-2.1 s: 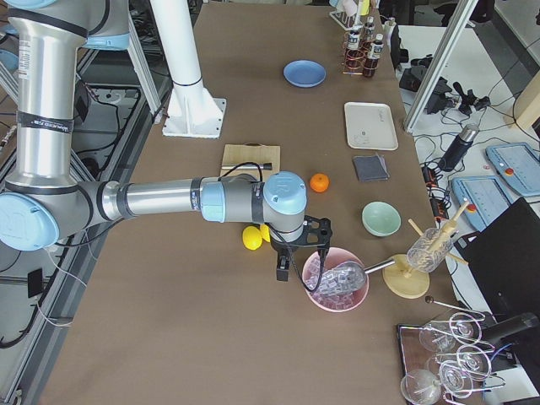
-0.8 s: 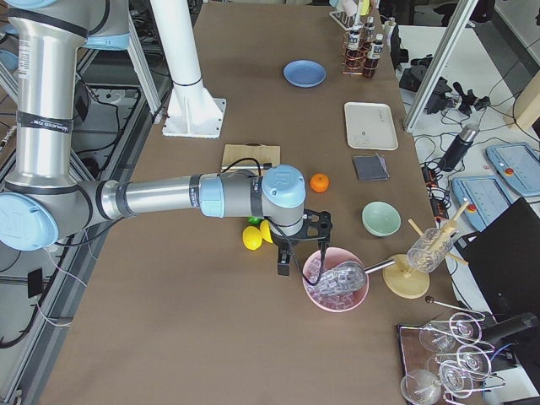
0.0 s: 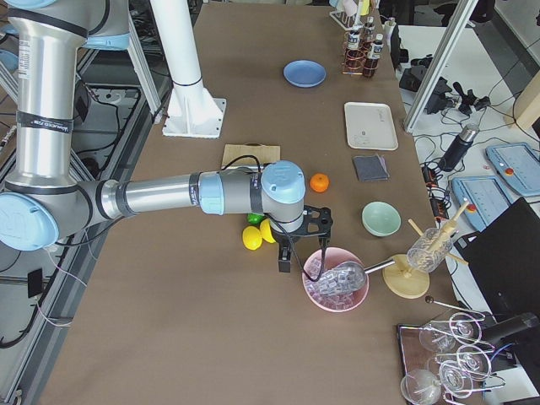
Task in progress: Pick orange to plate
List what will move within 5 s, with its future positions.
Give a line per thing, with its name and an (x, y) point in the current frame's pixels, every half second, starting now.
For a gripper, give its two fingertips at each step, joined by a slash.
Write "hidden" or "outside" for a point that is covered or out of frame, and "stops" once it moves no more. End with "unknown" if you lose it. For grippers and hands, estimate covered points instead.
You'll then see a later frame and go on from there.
robot's left gripper: outside outside outside outside outside (302, 2)/(300, 8) (300, 26)/(300, 31) (300, 50)/(300, 55) (302, 60)/(302, 65) (302, 64)/(302, 67) (301, 66)/(301, 66)
robot's right gripper: (289, 237)/(287, 267) (289, 237)/(286, 267) (288, 238)/(285, 268) (287, 237)/(284, 267) (287, 236)/(285, 266) (290, 232)/(288, 262) (290, 230)/(289, 260) (291, 231)/(290, 261) (292, 231)/(290, 261) (292, 230)/(290, 260) (293, 227)/(292, 257)

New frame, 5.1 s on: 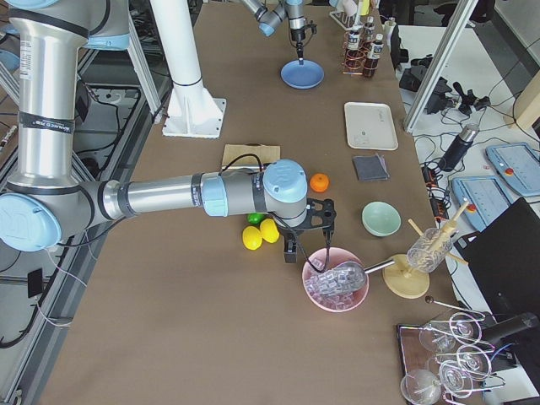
orange: (319, 182) (319, 182) (319, 182) (319, 182) (319, 182) (319, 182) (319, 182) (319, 182) (320, 179) (322, 174) (308, 149)
blue plate: (302, 74) (304, 76) (306, 78) (294, 101) (291, 107) (290, 112) (288, 116) stops
robot's left gripper: (301, 65)/(301, 65) (302, 56)/(302, 56) (303, 68)/(303, 69) (291, 90)/(292, 90) (277, 104)/(277, 104) (280, 104)/(280, 104) (284, 102)/(285, 103) (285, 97)/(287, 102) (285, 96)/(288, 101) (287, 94)/(289, 100) (305, 76)/(304, 82)
robot's right gripper: (294, 226)/(293, 256) (312, 203)/(311, 232) (322, 176)/(319, 200) (317, 170)/(316, 191) (314, 172)/(312, 191) (312, 173)/(310, 192) (314, 174)/(313, 191) (322, 167)/(321, 184) (323, 175)/(322, 192) (327, 167)/(325, 180) (324, 130)/(320, 143)

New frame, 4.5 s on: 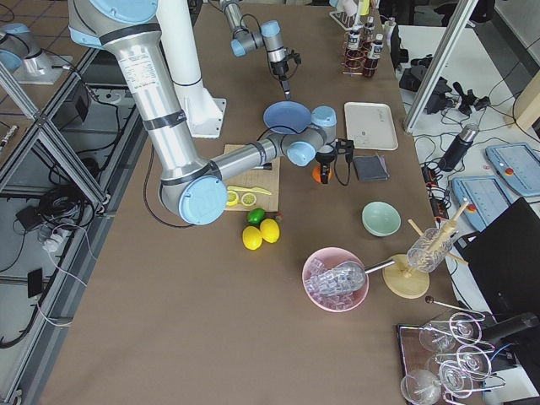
orange: (322, 174) (308, 149) (294, 124) (286, 112) (285, 116) stops
robot's left gripper: (287, 94)/(289, 100) (304, 76)/(304, 82) (316, 44)/(312, 51) (313, 29)/(310, 38) (310, 26)/(307, 35) (309, 27)/(307, 35) (306, 23)/(304, 32) (303, 6)/(299, 14) outside/(292, 6) outside/(288, 6) outside/(287, 3)
robot's right gripper: (327, 167)/(325, 181) (324, 131)/(320, 143) (303, 113)/(299, 125) (289, 110)/(286, 121) (288, 114)/(286, 124) (292, 110)/(290, 123) (299, 93)/(297, 107) (311, 112)/(310, 126) (324, 169)/(331, 189) (311, 224)/(316, 251) (282, 258)/(282, 290)

